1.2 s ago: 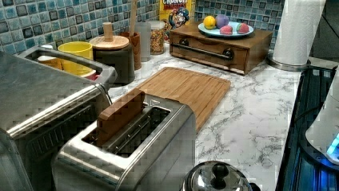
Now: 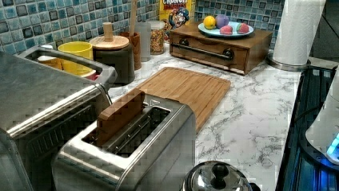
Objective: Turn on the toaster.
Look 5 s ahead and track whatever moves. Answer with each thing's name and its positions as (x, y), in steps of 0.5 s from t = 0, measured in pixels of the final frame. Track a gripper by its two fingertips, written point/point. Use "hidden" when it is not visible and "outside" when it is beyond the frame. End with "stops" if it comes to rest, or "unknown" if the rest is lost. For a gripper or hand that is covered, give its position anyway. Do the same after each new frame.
black robot gripper: outside outside (177, 14)/(179, 12) (184, 27)/(186, 25) (201, 54)/(203, 52) (195, 70)/(197, 68) (184, 75)/(186, 73) (176, 80)/(178, 78) (174, 93)/(176, 91) (174, 94)/(176, 92) (175, 85)/(176, 84)

